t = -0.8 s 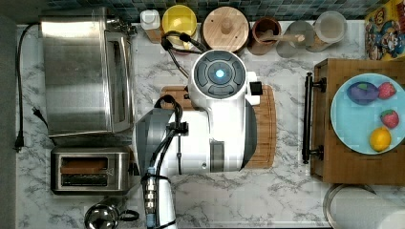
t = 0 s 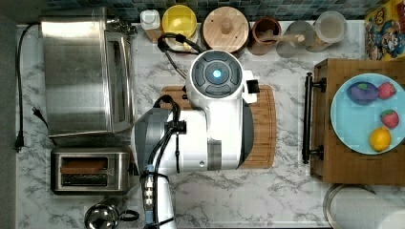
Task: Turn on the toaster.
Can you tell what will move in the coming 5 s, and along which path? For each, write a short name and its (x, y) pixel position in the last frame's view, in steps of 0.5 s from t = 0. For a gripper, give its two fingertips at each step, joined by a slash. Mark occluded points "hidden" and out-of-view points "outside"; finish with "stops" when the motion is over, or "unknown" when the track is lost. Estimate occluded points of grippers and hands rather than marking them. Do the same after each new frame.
gripper: (209, 107)/(204, 103) (198, 113)/(192, 110) (177, 145)/(171, 143) (162, 160)/(156, 159) (151, 165)/(145, 165) (142, 167)/(136, 167) (138, 170)/(132, 170) (142, 174)/(137, 173) (140, 172)/(135, 172) (142, 170)/(137, 170) (142, 169)/(137, 169)

